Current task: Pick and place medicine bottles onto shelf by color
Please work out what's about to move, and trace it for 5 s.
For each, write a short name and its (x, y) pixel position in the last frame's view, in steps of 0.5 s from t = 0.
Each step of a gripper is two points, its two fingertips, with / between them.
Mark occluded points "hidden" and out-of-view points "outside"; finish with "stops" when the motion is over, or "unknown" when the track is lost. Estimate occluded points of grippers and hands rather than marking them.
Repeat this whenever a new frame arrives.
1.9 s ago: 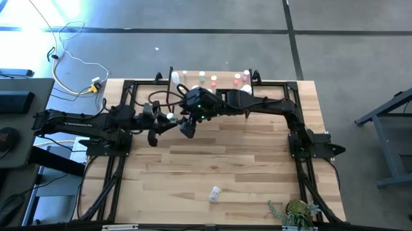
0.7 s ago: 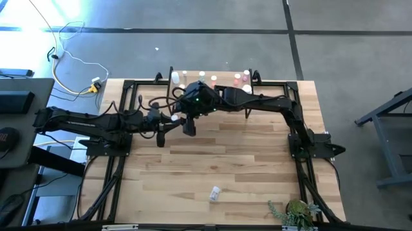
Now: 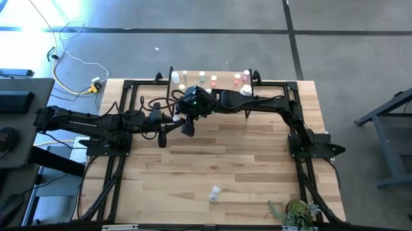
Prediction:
teal bottle with white cap: (176, 119) (176, 119) (176, 118) (177, 117) (178, 110) (180, 102) (195, 82) (222, 61) (223, 79) (218, 92) (220, 86)
robot's left gripper: (180, 121)/(181, 125) (181, 120)/(181, 124) (181, 120)/(181, 124) (180, 118)/(182, 126) (176, 117)/(178, 127) (175, 118)/(176, 128) (174, 111)/(176, 121) (165, 94)/(171, 102) (162, 91)/(169, 98) stops
robot's right gripper: (174, 123)/(176, 114) (174, 122)/(176, 116) (175, 121)/(176, 117) (175, 120)/(176, 116) (177, 112)/(179, 108) (175, 104)/(178, 100) (189, 87)/(192, 82) (218, 59)/(221, 54) (217, 82)/(219, 77) (214, 94)/(217, 90) (218, 78)/(222, 74)

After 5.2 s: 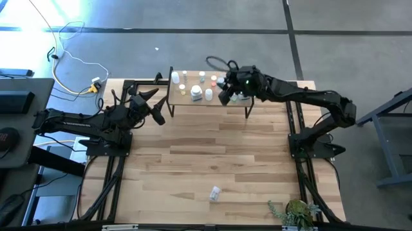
teal bottle with white cap: (220, 83) (220, 95) (220, 98) (221, 96) (222, 97) (223, 99) hidden hidden hidden (223, 99) (223, 99)
robot's left gripper: (160, 89)/(167, 96) (161, 90)/(168, 98) (163, 92)/(170, 100) (164, 93)/(171, 101) (164, 93)/(171, 101) (164, 93)/(171, 101) (164, 93)/(171, 101) (164, 93)/(171, 101) (169, 104)/(174, 113) (169, 120)/(171, 130) (166, 123)/(168, 132)
robot's right gripper: (217, 82)/(220, 79) (219, 93)/(223, 90) (216, 97)/(220, 94) (217, 95)/(221, 93) (219, 97)/(223, 95) (220, 98)/(224, 96) (219, 98)/(225, 95) (217, 93)/(224, 90) (207, 95)/(214, 92) (196, 123)/(202, 120) (201, 154)/(208, 154)

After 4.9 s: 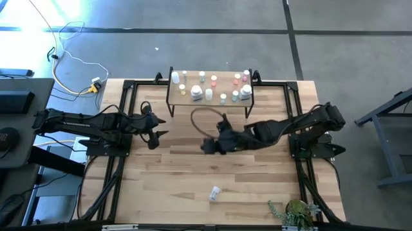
white labelled medicine bottle: (214, 193) (214, 193) (214, 193) (214, 193) (215, 193) (215, 191) hidden hidden (182, 159) (171, 148) (167, 144)
robot's left gripper: (166, 123)/(168, 131) (165, 124)/(167, 133) (165, 124)/(167, 133) (166, 124)/(168, 133) (166, 124)/(168, 133) (166, 124)/(168, 133) (166, 124)/(167, 133) (166, 133)/(167, 142) (167, 145)/(165, 153) (169, 149)/(165, 157) (168, 153)/(161, 160)
robot's right gripper: (200, 146)/(206, 146) (203, 169)/(210, 170) (210, 186)/(217, 187) (214, 184)/(222, 185) (214, 185)/(221, 187) (212, 192)/(219, 194) (214, 189)/(221, 191) (197, 183)/(201, 185) (174, 162)/(177, 162) (166, 150)/(167, 149) (161, 147)/(164, 142)

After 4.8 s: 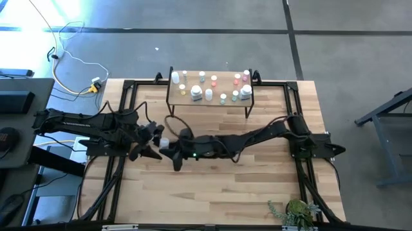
white labelled medicine bottle: (164, 145) (171, 142) (176, 139) (179, 140) hidden hidden hidden hidden hidden (174, 103) (174, 95)
robot's left gripper: (168, 152)/(162, 159) (168, 149)/(163, 157) (167, 134)/(163, 144) (176, 134)/(172, 143) (182, 139)/(177, 149) (183, 141)/(179, 149) (183, 143)/(180, 148) (182, 139)/(179, 145) (177, 120)/(176, 126) (172, 98)/(173, 104) (173, 91)/(174, 97)
robot's right gripper: (160, 149)/(162, 145) (169, 143)/(172, 138) (175, 147)/(178, 142) (179, 152)/(182, 147) (180, 152)/(182, 148) (180, 152)/(183, 148) (180, 153)/(183, 148) (181, 152)/(187, 144) (183, 138)/(189, 130) (185, 112)/(193, 106) (191, 100)/(199, 94)

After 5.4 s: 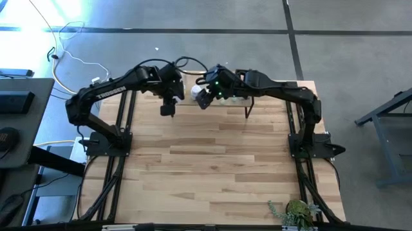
robot's left gripper: (176, 96)/(176, 102) (176, 94)/(177, 100) (175, 92)/(176, 101) (174, 90)/(176, 99) (170, 95)/(171, 104) (164, 111)/(163, 121) (158, 118)/(158, 128) (163, 122)/(162, 131) stops
robot's right gripper: (199, 95)/(206, 89) (201, 93)/(208, 86) (203, 92)/(210, 85) (203, 92)/(210, 85) (204, 93)/(211, 86) (199, 95)/(206, 88) (196, 96)/(203, 90) (213, 84)/(219, 77) (244, 91)/(251, 81) (256, 113)/(260, 104) (258, 122)/(262, 115)

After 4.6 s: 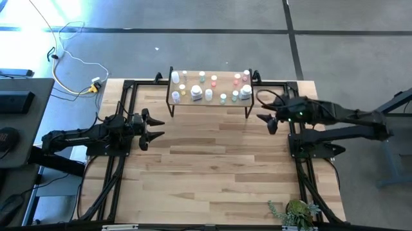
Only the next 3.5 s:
robot's right gripper: (256, 115)/(261, 107) (260, 123)/(262, 116) (260, 128)/(261, 121) stops

